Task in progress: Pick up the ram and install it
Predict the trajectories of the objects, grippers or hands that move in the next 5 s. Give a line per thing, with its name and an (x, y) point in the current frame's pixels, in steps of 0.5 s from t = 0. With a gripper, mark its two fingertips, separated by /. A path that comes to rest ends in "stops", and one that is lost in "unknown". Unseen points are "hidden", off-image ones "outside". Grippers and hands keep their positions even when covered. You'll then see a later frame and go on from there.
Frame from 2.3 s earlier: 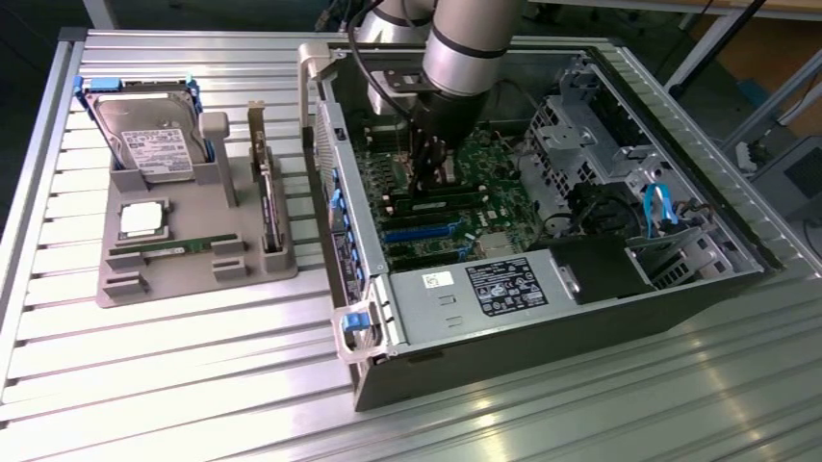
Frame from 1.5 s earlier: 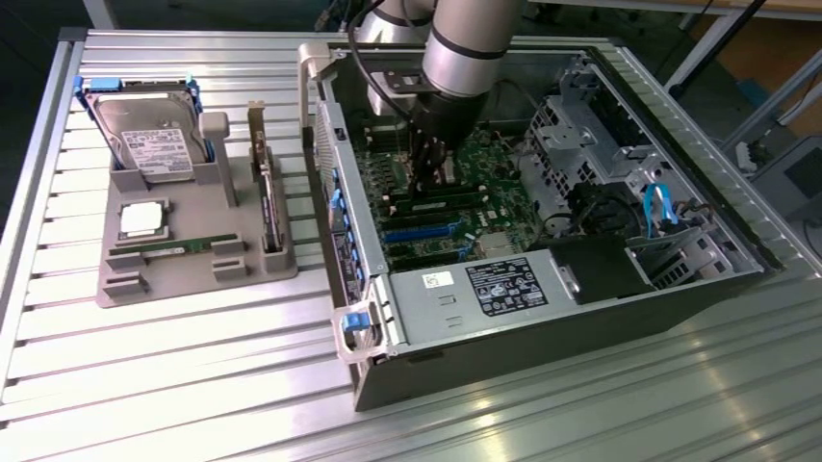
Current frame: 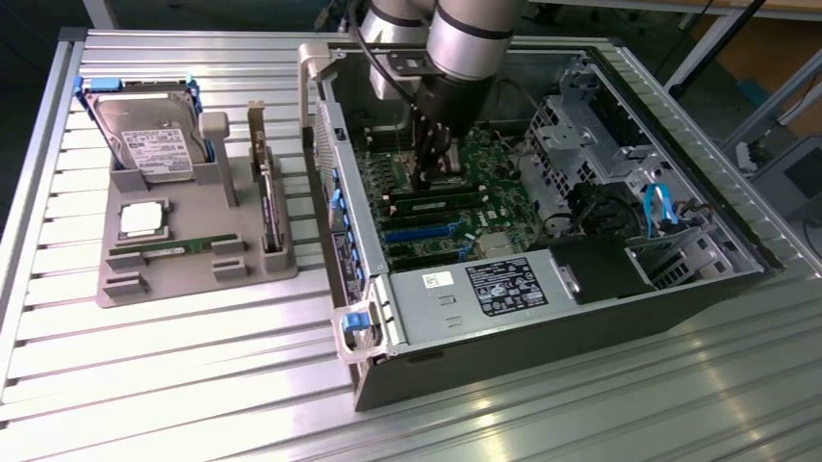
black robot gripper: (419, 189)/(423, 191) (421, 182)/(425, 185) (424, 176)/(428, 178) (425, 172)/(429, 175) (427, 167)/(431, 169) (429, 160)/(433, 163) (430, 154)/(434, 157) (431, 151)/(435, 154) stops

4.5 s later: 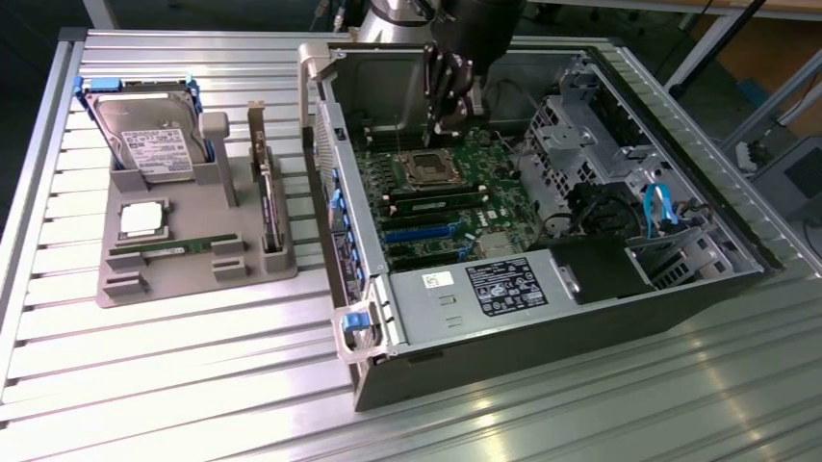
black robot gripper: (433, 146)/(437, 149) (434, 145)/(438, 148) (437, 145)/(441, 148) (443, 145)/(447, 148) (449, 145)/(453, 148) (455, 145)/(459, 148) (460, 145)/(464, 148) stops

